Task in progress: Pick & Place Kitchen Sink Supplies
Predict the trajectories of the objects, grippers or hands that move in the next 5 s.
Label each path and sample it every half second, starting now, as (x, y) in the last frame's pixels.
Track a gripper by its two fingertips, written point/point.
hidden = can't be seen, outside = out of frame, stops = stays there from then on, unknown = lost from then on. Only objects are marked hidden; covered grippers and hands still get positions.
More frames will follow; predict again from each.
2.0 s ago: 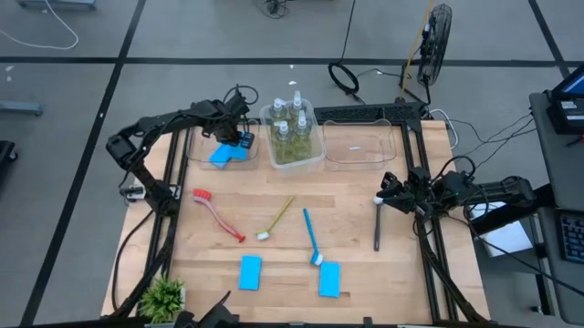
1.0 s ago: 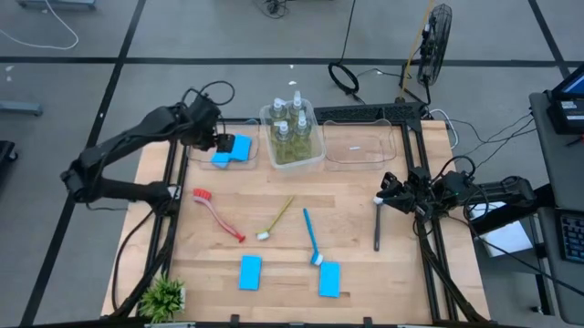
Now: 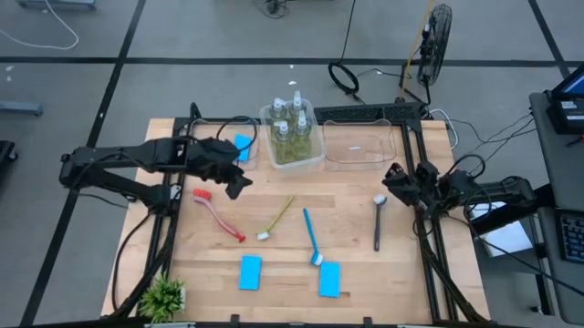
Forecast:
robot's left gripper: (245, 171)/(252, 181) (231, 165)/(238, 174) (228, 173)/(232, 183) (224, 174)/(228, 184) (224, 175)/(228, 186) (224, 174)/(227, 187) (215, 171)/(217, 184) stops
robot's right gripper: (387, 187)/(383, 182) (371, 191)/(367, 185) (350, 219)/(349, 216) (348, 260)/(349, 258) (337, 279)/(339, 276) (333, 279)/(338, 277) (338, 271)/(344, 270) (340, 267)/(346, 266) (338, 272)/(344, 270) (334, 275)/(340, 273) (335, 273)/(337, 273)

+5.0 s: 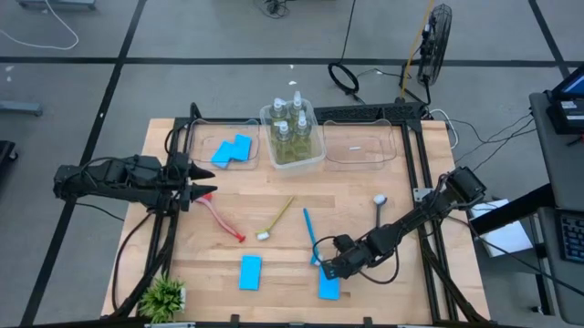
blue sponge: (328, 282) (333, 280) (335, 265) (314, 227) (301, 194) (296, 182) (294, 184) (293, 187) (291, 188) (290, 189) (274, 177)
robot's left gripper: (217, 176)/(219, 188) (217, 180)/(218, 193) (217, 181)/(218, 193) (222, 182)/(222, 192) (244, 183)/(245, 194) (265, 180)/(266, 192) (278, 182)/(281, 193) (289, 182)/(293, 194) (290, 186)/(292, 190) (290, 189)/(290, 190) (278, 179)/(278, 179)
robot's right gripper: (335, 273)/(337, 273) (342, 271)/(342, 271) (342, 254)/(342, 254) (319, 218)/(319, 218) (313, 183)/(313, 183) (303, 176)/(303, 176) (302, 175)/(302, 175) (302, 177)/(302, 177) (300, 181)/(300, 181) (298, 188)/(299, 187) (310, 193)/(313, 186)

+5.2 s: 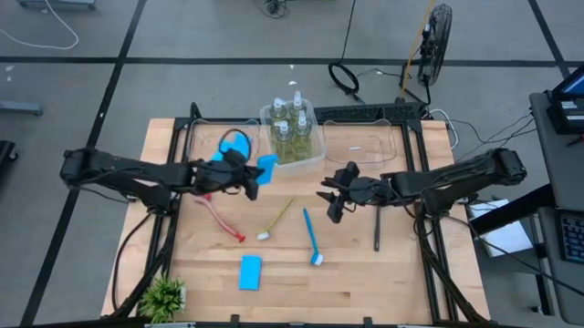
blue sponge: (265, 169) (237, 149) (223, 141) (222, 139) (226, 142) (226, 144) stops
robot's left gripper: (264, 169)/(264, 169) (235, 150)/(235, 150) (219, 139)/(219, 139) (221, 141)/(222, 141) (226, 141)/(227, 141) (225, 142)/(228, 142) (224, 143)/(230, 143) (217, 139)/(227, 139) (221, 141)/(230, 141) (232, 160)/(240, 159) (241, 187)/(248, 187)
robot's right gripper: (317, 192)/(321, 184) (328, 197)/(330, 188) (346, 187)/(347, 178) (360, 181)/(361, 172) (359, 184)/(360, 175) (366, 183)/(367, 175) (372, 181)/(373, 173) (373, 181)/(373, 173) (373, 181)/(373, 173) (380, 178)/(380, 170) (385, 177)/(385, 169)

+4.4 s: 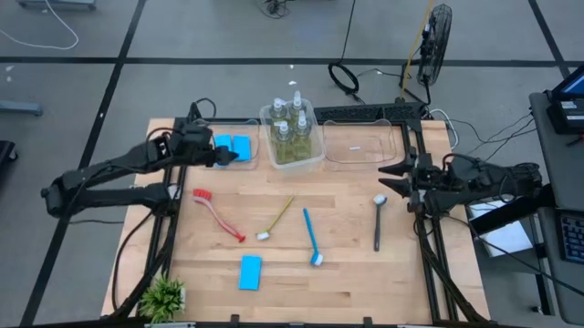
blue sponge: (250, 272) (250, 272) (250, 272) (250, 272) (250, 272) (252, 274) (253, 277) (255, 273) (257, 267) (259, 262) (265, 264)
robot's left gripper: (230, 155)/(238, 155) (239, 181)/(246, 180) (248, 220)/(256, 219) (240, 255)/(250, 252) (239, 270)/(251, 269) (238, 269)/(250, 267) (238, 271)/(250, 270) (239, 270)/(242, 270) (237, 271)/(237, 271) (253, 259)/(253, 259) (265, 254)/(265, 254)

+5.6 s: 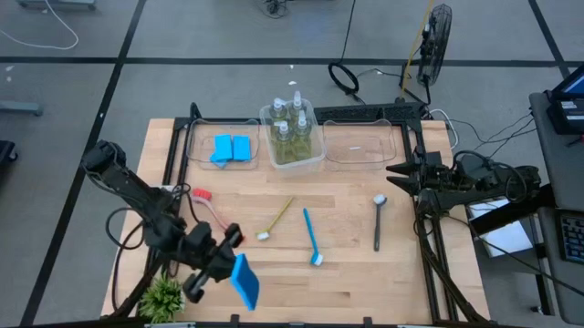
blue sponge: (245, 282) (250, 275) (278, 233) (266, 192) (245, 159) (226, 136) (214, 131) (214, 135) (214, 137) (212, 141) (210, 145)
robot's left gripper: (249, 271)/(249, 271) (254, 264)/(254, 264) (283, 226)/(283, 226) (261, 183)/(261, 183) (242, 154)/(242, 154) (217, 132)/(217, 132) (208, 129)/(208, 129) (209, 133)/(209, 133) (207, 135)/(207, 135) stops
robot's right gripper: (386, 177)/(386, 169) (386, 177)/(386, 169) (385, 178)/(385, 170) (392, 177)/(392, 169) (375, 188)/(375, 180) (369, 191)/(369, 184) stops

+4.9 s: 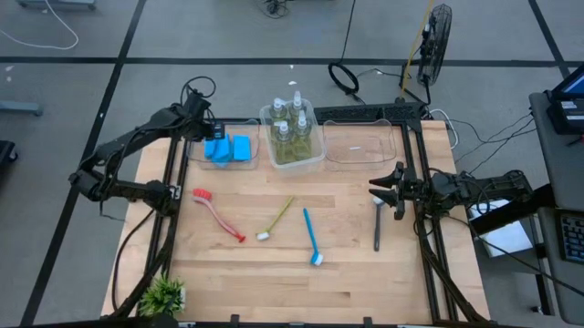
red dish brush: (216, 214) (216, 214) (216, 214) (216, 214) (216, 214) (216, 215) (215, 216) (216, 216) (224, 215) (240, 210) (252, 199)
robot's left gripper: (204, 136)/(211, 136) (205, 131)/(214, 130) (222, 146)/(229, 144) (214, 183)/(223, 181) (202, 204)/(212, 201) (209, 217)/(218, 213) (208, 217)/(215, 213) (212, 214)/(214, 213) (224, 213)/(226, 212) (244, 210)/(245, 209) (258, 194)/(258, 194)

